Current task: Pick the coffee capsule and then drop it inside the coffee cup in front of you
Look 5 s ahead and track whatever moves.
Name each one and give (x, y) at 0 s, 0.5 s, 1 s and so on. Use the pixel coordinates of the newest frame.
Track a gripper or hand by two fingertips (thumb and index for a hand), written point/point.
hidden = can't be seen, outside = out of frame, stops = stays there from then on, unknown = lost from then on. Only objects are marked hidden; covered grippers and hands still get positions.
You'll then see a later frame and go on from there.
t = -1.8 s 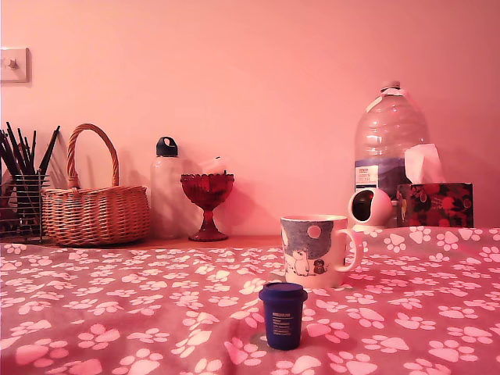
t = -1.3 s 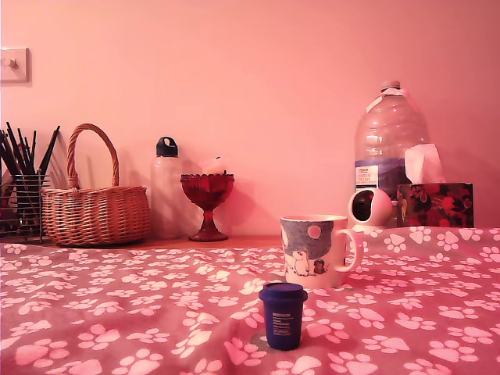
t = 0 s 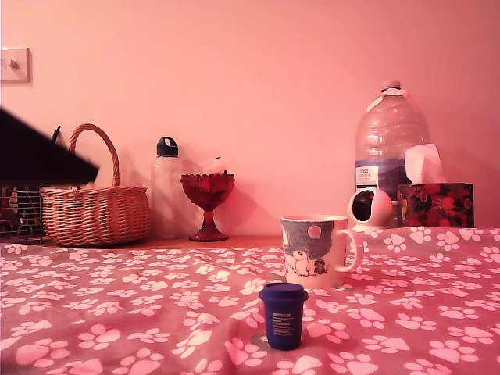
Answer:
dark blue coffee capsule: (284, 315) (284, 315) (284, 315) (284, 315) (284, 315) (284, 315) (284, 315) (284, 315) (284, 315) (285, 313) (283, 291)
gripper: (84, 172)/(90, 168) (108, 203)/(120, 205) (129, 245)/(137, 258) (185, 257)/(197, 268) (210, 288)/(225, 298) (246, 298)/(266, 304) (261, 316)/(285, 326) (283, 320)/(311, 329) (291, 316)/(312, 322) (296, 311)/(313, 316) (299, 303)/(316, 307)

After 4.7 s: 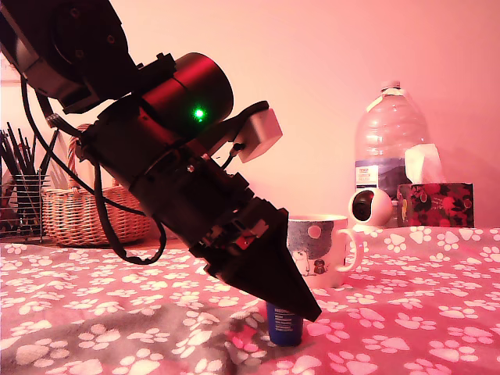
dark blue coffee capsule: (285, 312) (282, 277) (251, 216) (255, 198) (259, 182) (270, 143) (281, 123) (295, 145) (302, 167) (309, 190) (303, 193)
gripper: (298, 309)/(314, 314) (292, 280)/(308, 281) (262, 217)/(276, 214) (270, 184)/(285, 181) (267, 180)/(283, 176) (277, 141)/(293, 135) (289, 122)/(305, 115) (302, 150)/(318, 143) (317, 193)/(334, 188) (317, 193)/(334, 188) (309, 197)/(326, 193)

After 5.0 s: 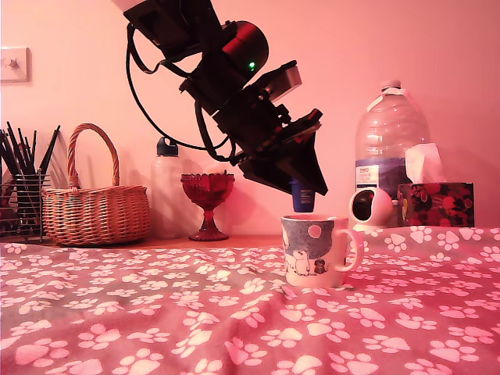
tan coffee capsule: hidden hidden hidden hidden hidden hidden (244, 316) (136, 273) (143, 269) stops
human hand: outside outside outside outside outside outside (285, 312)/(234, 277) (186, 175)/(159, 170) outside outside outside
gripper: (309, 197)/(326, 193) (306, 197)/(322, 193) (305, 198)/(322, 194) (298, 199)/(330, 193) (291, 212)/(310, 205) (260, 175)/(260, 175) (182, 199)/(182, 199) (81, 225)/(82, 225) (80, 205)/(80, 205) (87, 197)/(87, 197) (85, 198)/(106, 187)

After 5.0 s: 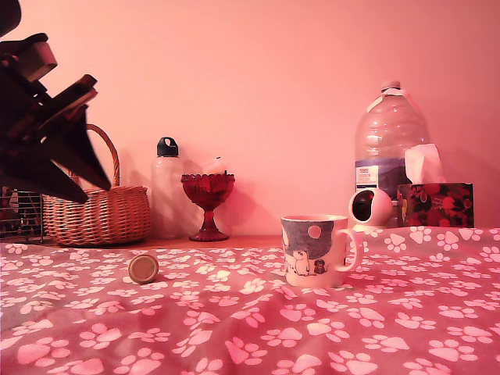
gripper: (85, 198)/(106, 187) (78, 194)/(125, 175) (77, 182)/(125, 166) (89, 189)/(137, 173) (98, 203)/(147, 190) (110, 225)/(162, 214) (118, 241)/(169, 229) (115, 242)/(166, 230) (105, 244)/(158, 232) (118, 265)/(168, 254) (110, 271)/(160, 261)

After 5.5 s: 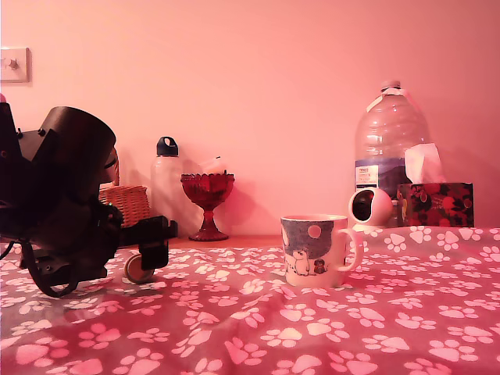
tan coffee capsule: (139, 269) (134, 269) (134, 268) (134, 268) (137, 267) (143, 268) (160, 217) (182, 191) (198, 183) (201, 181) (215, 174)
gripper: (107, 273)/(156, 263) (121, 272)/(151, 265) (127, 271)/(152, 266) (128, 271)/(151, 266) (132, 271)/(155, 265) (139, 272)/(161, 267) (157, 217)/(177, 216) (178, 190)/(195, 188) (193, 184)/(207, 182) (196, 182)/(210, 181) (211, 170)/(226, 168)

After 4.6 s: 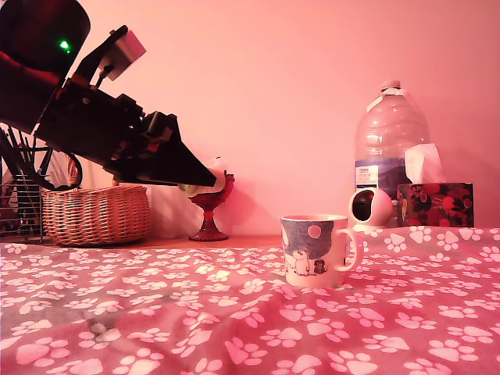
tan coffee capsule: (202, 181) (220, 169) (246, 143) (287, 158) (306, 177) (311, 187) (308, 193) (302, 201) (300, 203) hidden hidden
gripper: (198, 182)/(212, 180) (216, 168)/(230, 166) (244, 135)/(259, 131) (295, 144)/(311, 139) (310, 198)/(327, 194) (309, 190)/(326, 186) (306, 196)/(323, 192) (298, 206)/(315, 203) (297, 206)/(315, 203) (295, 201)/(321, 197) (293, 204)/(325, 198)

